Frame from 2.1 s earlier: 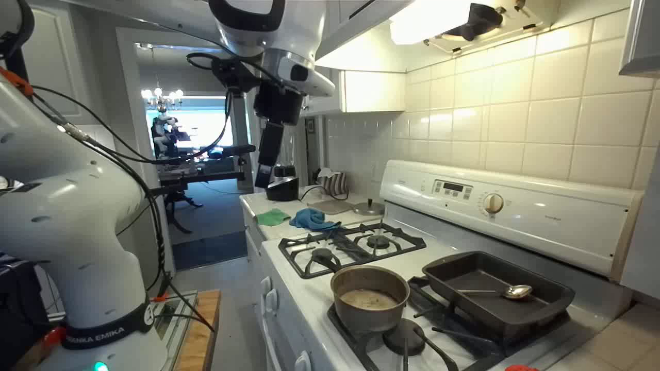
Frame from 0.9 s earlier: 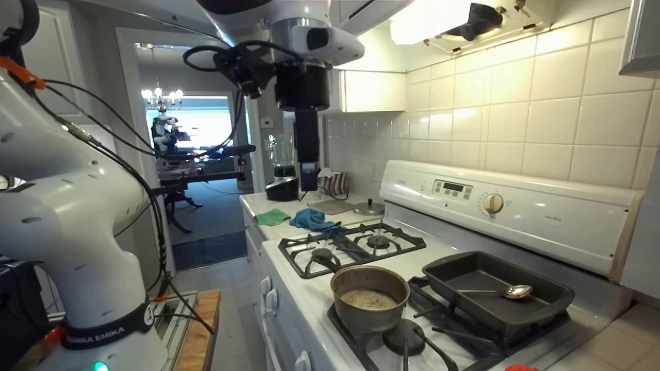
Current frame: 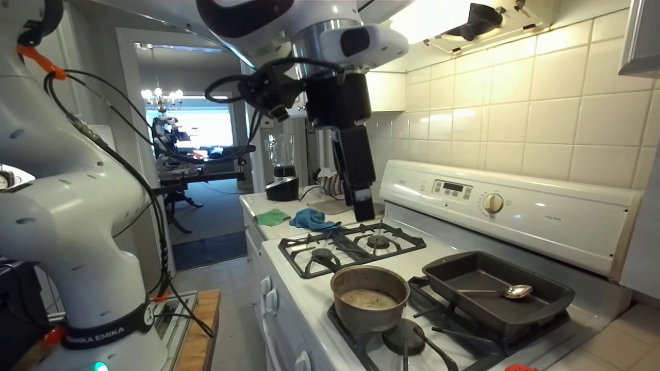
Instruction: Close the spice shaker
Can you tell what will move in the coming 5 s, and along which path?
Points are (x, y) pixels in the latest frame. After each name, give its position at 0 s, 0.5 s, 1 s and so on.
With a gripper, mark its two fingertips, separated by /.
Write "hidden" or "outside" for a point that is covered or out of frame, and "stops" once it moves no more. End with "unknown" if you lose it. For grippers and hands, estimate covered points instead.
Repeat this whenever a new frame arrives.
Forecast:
gripper: (365, 218)/(355, 205) (372, 218)/(359, 205) (420, 240)/(394, 216) (454, 292)/(413, 251) (510, 314)/(440, 268) (562, 345)/(481, 290) outside/(498, 309) outside/(496, 322) outside/(505, 339) outside/(505, 343) outside/(510, 346)

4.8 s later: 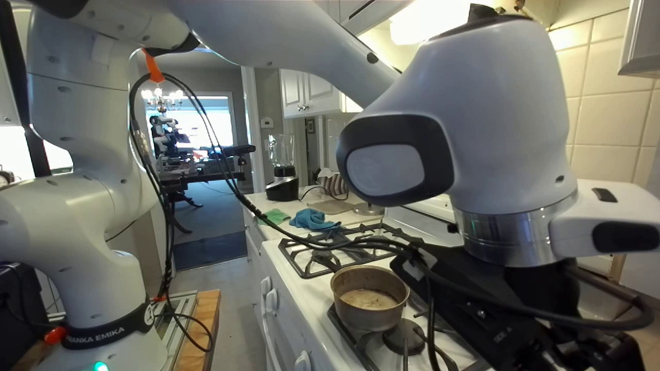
gripper: outside/(508, 344) outside/(513, 344) outside/(515, 340) outside/(515, 333) outside/(505, 328) outside/(501, 324) outside/(508, 328) stops

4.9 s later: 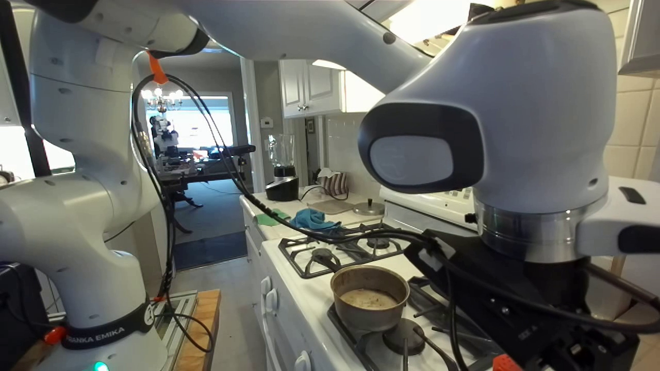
gripper: outside/(510, 329) outside/(514, 327) outside/(514, 328) (561, 369)/(522, 336) (562, 370)/(522, 337) outside/(524, 340) (552, 367)/(536, 353) outside outside outside outside

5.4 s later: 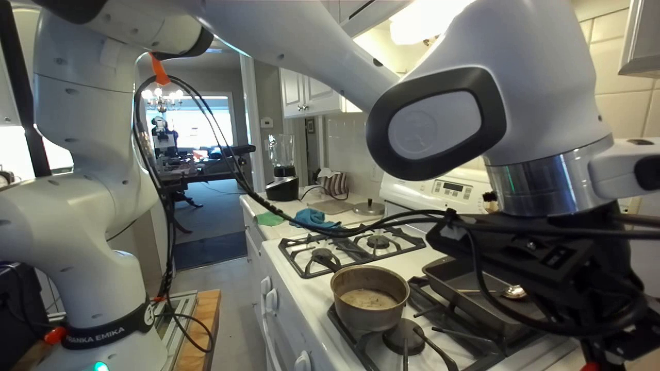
spice shaker with red flip lid: (590, 367) (559, 358) (551, 361) (552, 365) hidden hidden hidden (573, 369) (572, 368) (568, 367) (549, 365)
gripper: outside (588, 344)/(583, 341) (574, 351)/(570, 348) (587, 370)/(582, 366) outside outside outside outside outside outside/(579, 369) outside

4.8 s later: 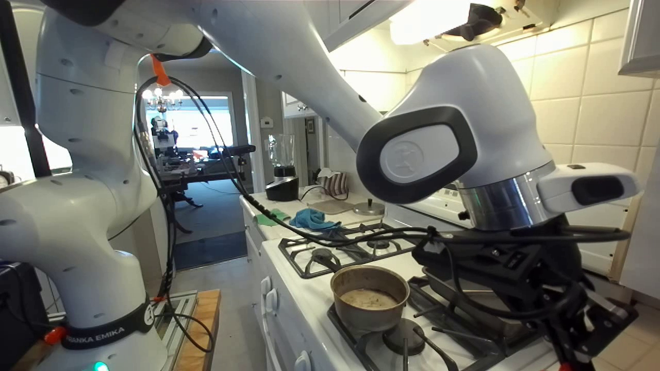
spice shaker with red flip lid: (565, 368) (525, 362) (503, 360) (535, 363) (540, 365) hidden (542, 367) stops
gripper: outside outside/(521, 370) outside/(493, 364) outside outside outside/(502, 368) outside/(520, 353) (563, 363)/(535, 345) (546, 355)/(546, 354) (543, 362)/(542, 361) outside

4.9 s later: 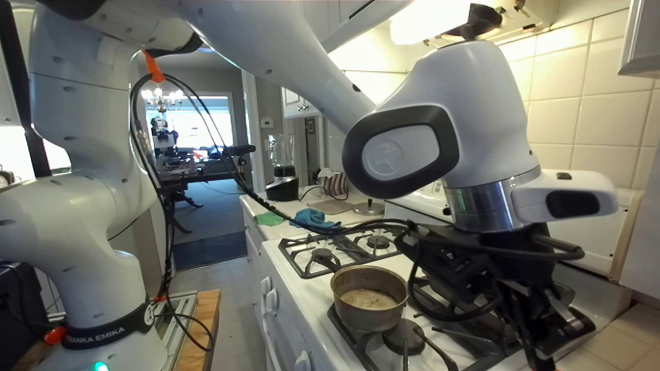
gripper: (543, 369)/(542, 368) outside outside outside outside outside outside outside outside outside outside

